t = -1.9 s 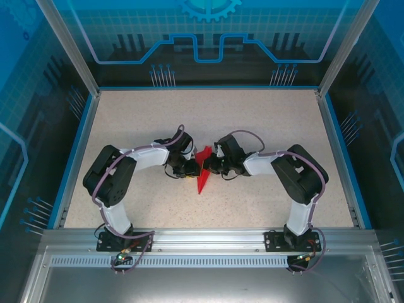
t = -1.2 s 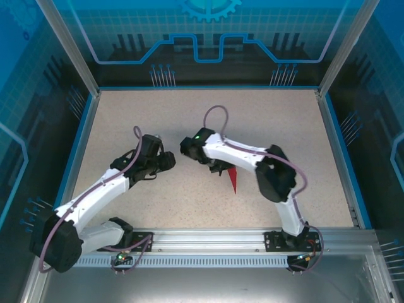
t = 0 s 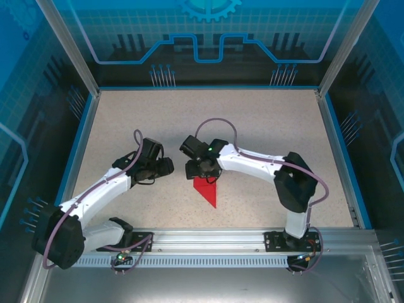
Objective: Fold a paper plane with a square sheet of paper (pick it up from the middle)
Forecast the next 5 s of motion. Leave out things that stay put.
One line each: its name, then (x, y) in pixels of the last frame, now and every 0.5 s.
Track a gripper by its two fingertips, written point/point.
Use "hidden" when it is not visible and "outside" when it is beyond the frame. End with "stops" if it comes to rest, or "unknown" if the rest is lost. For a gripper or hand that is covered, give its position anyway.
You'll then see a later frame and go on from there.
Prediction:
robot's left gripper: (159, 170)/(170, 167) (168, 173)/(178, 170) (175, 177)/(184, 174) (178, 177)/(188, 174) (187, 178)/(196, 175) (194, 182)/(202, 178) (196, 185)/(204, 181) (204, 180)/(211, 178) (206, 178)/(213, 176) (209, 173)/(215, 171) (210, 173)/(211, 173)
robot's right gripper: (192, 174)/(207, 173) (212, 182)/(215, 182) (207, 185)/(209, 186) (213, 188)/(215, 189) stops

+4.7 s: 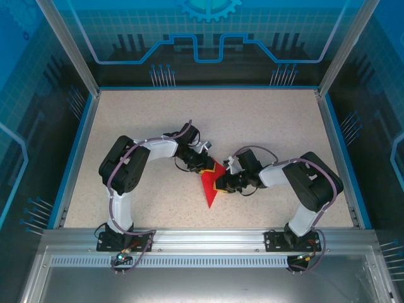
robot's left gripper: (212, 172)/(214, 171) (207, 174)/(207, 174) (203, 174)/(204, 173) (203, 174)/(204, 174) (203, 175)/(204, 175) (203, 175)/(203, 175) (202, 174)/(205, 173) (192, 166)/(201, 161) (195, 171)/(204, 165) (198, 174)/(208, 169) (203, 174)/(204, 174)
robot's right gripper: (214, 188)/(216, 189) (215, 182)/(219, 183) (215, 192)/(225, 187) (200, 196)/(208, 188) (205, 196)/(210, 191) (207, 193)/(209, 192) (210, 192)/(210, 192) (212, 190)/(212, 190) (209, 190)/(209, 190) (210, 189)/(211, 189) (212, 190)/(215, 188)

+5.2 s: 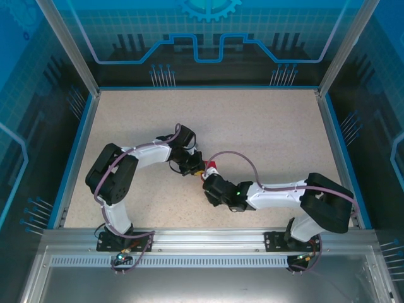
red folded paper: (209, 178) (209, 178) (205, 177) (203, 176) (201, 175) stops
robot's left gripper: (204, 172)/(204, 172) (204, 172)/(204, 172) (192, 170)/(203, 164) (184, 164)/(196, 158) (187, 171)/(196, 166) (193, 170)/(201, 166) (200, 173)/(208, 169) (200, 172)/(208, 168) (199, 173)/(206, 169) (199, 172)/(206, 168) (198, 161)/(207, 157)
robot's right gripper: (210, 191)/(215, 187) (213, 190)/(214, 190) (211, 191)/(211, 191) (208, 189)/(208, 189) (203, 189)/(203, 189) (203, 187)/(203, 187) (201, 186)/(203, 187) (200, 187)/(205, 187) (200, 190)/(206, 187) (203, 187)/(204, 187) (205, 185)/(205, 185)

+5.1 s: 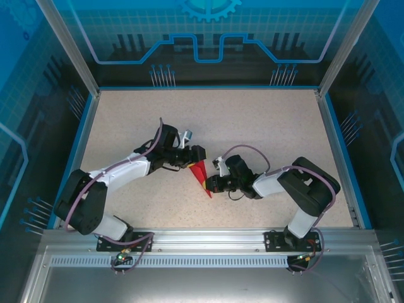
robot's left gripper: (198, 161)/(207, 157) (199, 169)/(205, 166) (200, 170)/(206, 167) (201, 173)/(207, 170) (202, 175)/(207, 173) stops
robot's right gripper: (204, 185)/(204, 185) (204, 184)/(204, 184) (204, 184)/(204, 184) (204, 184)/(204, 184) (204, 184)/(204, 184) (206, 184)/(207, 184) (209, 186)/(210, 187) (212, 189)/(212, 189) (213, 190)/(216, 191) (216, 191)/(216, 191) (210, 184)/(210, 184)

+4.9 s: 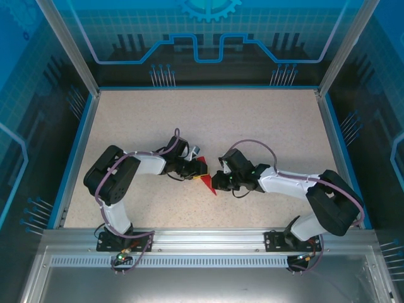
robot's right gripper: (212, 185)/(213, 185) (206, 187)/(206, 187) (209, 188)/(209, 188) (213, 191)/(214, 192) (215, 193)/(216, 194) (218, 194)/(219, 194) (208, 183)/(209, 184) stops

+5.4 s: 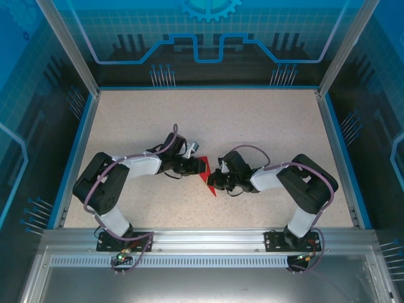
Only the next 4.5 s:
robot's left gripper: (200, 172)/(206, 170) (201, 172)/(206, 171) (200, 169)/(206, 168) (198, 163)/(203, 162) (193, 157)/(198, 155) (190, 147)/(196, 145) (206, 164)/(212, 163) (204, 171)/(209, 169) stops
robot's right gripper: (208, 183)/(208, 183) (207, 184)/(207, 184) (207, 184)/(207, 184) (207, 184)/(207, 184) (207, 184)/(207, 184) (207, 184)/(207, 184) (207, 184)/(207, 184) (208, 184)/(208, 184) (207, 188)/(208, 189) (213, 193)/(213, 193)

